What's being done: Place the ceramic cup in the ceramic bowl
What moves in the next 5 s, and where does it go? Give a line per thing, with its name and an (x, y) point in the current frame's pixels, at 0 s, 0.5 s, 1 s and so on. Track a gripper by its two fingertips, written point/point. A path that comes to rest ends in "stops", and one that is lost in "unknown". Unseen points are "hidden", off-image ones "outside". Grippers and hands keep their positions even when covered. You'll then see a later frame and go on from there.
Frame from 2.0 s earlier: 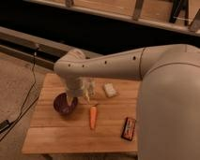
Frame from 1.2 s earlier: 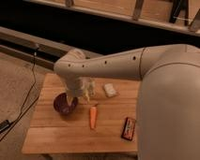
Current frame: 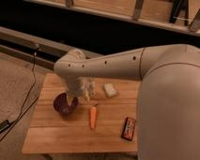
robot's right gripper: (70, 106)/(89, 104) (70, 106)/(89, 104) (68, 103)/(87, 100) (66, 96)/(83, 92) (63, 89)/(79, 84) (59, 85)/(74, 78) (57, 83)/(70, 74) (53, 85)/(64, 75) (54, 86)/(63, 75) (55, 86)/(64, 76) (59, 84)/(63, 80)

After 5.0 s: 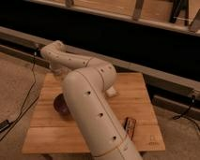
white ceramic cup: (67, 78) (67, 76) (65, 72) (65, 74) (65, 80) (65, 87) (64, 94) (64, 98) (65, 99) stops
robot's right gripper: (59, 84)/(63, 80) (62, 81)/(63, 80) (63, 78)/(64, 77) (62, 80)/(63, 79) (60, 86)/(61, 84) (58, 92)/(59, 90) (58, 100)/(59, 99) (58, 105)/(59, 104) (58, 108)/(61, 102) (56, 114)/(65, 96) (56, 115)/(66, 96)

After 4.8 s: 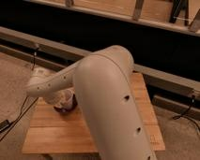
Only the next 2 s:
robot's right gripper: (56, 115)/(66, 96) (56, 114)/(65, 95) (54, 112)/(65, 93) (55, 107)/(68, 90) (57, 102)/(71, 87)

